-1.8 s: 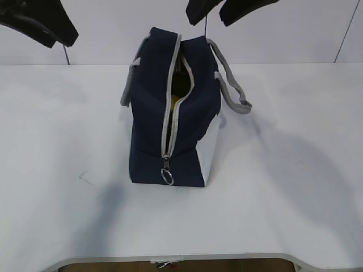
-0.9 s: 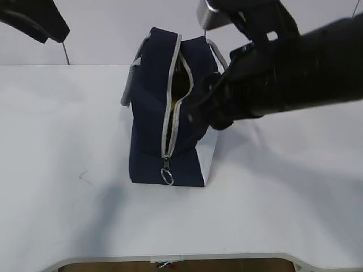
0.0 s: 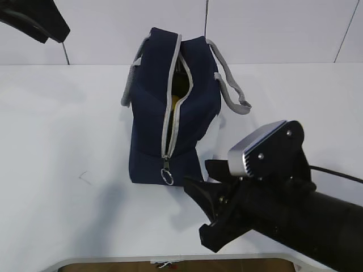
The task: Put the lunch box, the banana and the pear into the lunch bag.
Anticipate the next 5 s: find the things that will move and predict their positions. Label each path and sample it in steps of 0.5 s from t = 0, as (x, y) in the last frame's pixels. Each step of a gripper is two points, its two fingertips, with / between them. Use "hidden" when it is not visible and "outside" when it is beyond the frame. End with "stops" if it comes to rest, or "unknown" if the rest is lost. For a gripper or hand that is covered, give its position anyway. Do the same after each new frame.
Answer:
robot's left gripper: (48, 36)/(64, 35) (49, 35)/(65, 35) (50, 35)/(65, 35) (50, 35)/(65, 35) (50, 35)/(65, 35) (51, 35)/(64, 35) (51, 35)/(64, 35) (51, 35)/(64, 35) (51, 35)/(64, 35) (51, 35)/(64, 34) (50, 45)/(63, 45)
robot's right gripper: (186, 182)/(207, 166) (176, 186)/(196, 175) (159, 195)/(179, 184) (152, 188)/(172, 178) (159, 190)/(178, 182) (159, 186)/(174, 180) (163, 184)/(172, 180) (168, 184)/(169, 184) (162, 185)/(163, 185) (174, 175)/(175, 174) (180, 148)/(181, 148)

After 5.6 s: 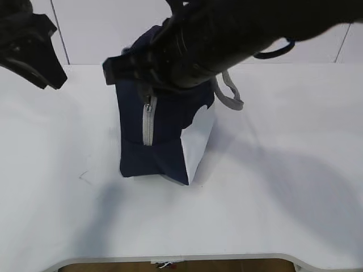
navy lunch bag: (165, 105) (162, 99) (163, 93) (161, 89) (158, 87) (155, 88) (151, 90) (147, 93) (142, 97) (137, 103) (133, 109)
robot's left gripper: (49, 83)/(62, 83) (57, 109)/(68, 111) (72, 94)/(81, 97) (93, 71)/(102, 74) (100, 62)/(112, 66) (114, 69)/(125, 72) (120, 77)/(120, 77) (103, 80)/(104, 80) (101, 82)/(101, 82) (84, 90)/(84, 90) (79, 94)/(79, 94)
robot's right gripper: (144, 84)/(145, 84) (152, 40)/(153, 39) (151, 10)/(151, 10) (143, 7)/(144, 7) (141, 4)/(142, 4) (141, 4)/(141, 4) (139, 5)/(140, 5) outside outside (191, 5)/(191, 4) (206, 24)/(207, 24)

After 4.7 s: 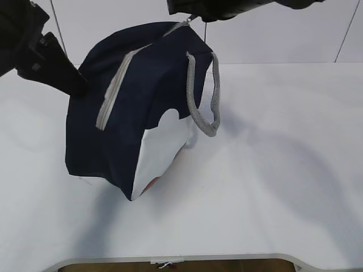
navy lunch bag: (134, 106) (132, 110) (128, 115) (126, 121) (125, 125) (126, 129) (123, 129) (119, 129) (115, 126) (114, 120) (109, 115)
robot's left gripper: (83, 91)/(83, 92) (75, 95)/(75, 95) (68, 95)/(73, 99) (64, 39)/(79, 47) (103, 42)/(118, 45) (120, 70)/(134, 73) (119, 77)/(130, 78) (120, 80)/(121, 80) (112, 63)/(112, 63) (103, 43)/(103, 43) (96, 35)/(96, 35)
robot's right gripper: (202, 8)/(203, 8) (205, 33)/(205, 33) (197, 37)/(198, 37) (192, 41)/(193, 41) (191, 40)/(191, 41) (191, 41)/(191, 41) (190, 40)/(191, 41) (188, 42)/(189, 42) (185, 38)/(186, 38) (184, 33)/(185, 33) (191, 55)/(192, 55)

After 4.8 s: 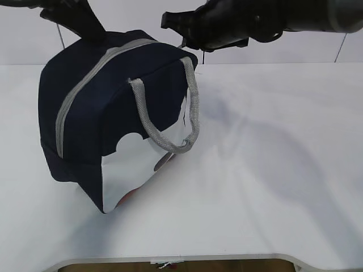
navy lunch bag: (112, 115) (106, 115) (107, 118) (107, 120) (106, 121) (103, 121) stops
robot's left gripper: (99, 37)/(99, 37) (95, 34)/(95, 34) (96, 38)/(96, 38) (103, 52)/(103, 52) (101, 54)/(101, 54) (91, 56)/(93, 57) (66, 40)/(85, 44) (2, 19)/(24, 24) outside outside outside
robot's right gripper: (190, 40)/(191, 41) (190, 66)/(190, 66) (190, 67)/(193, 67) (187, 49)/(205, 50) (200, 26)/(220, 18) (233, 50)/(252, 41) (249, 67)/(268, 58) (253, 25)/(274, 21) (362, 61)/outside outside outside

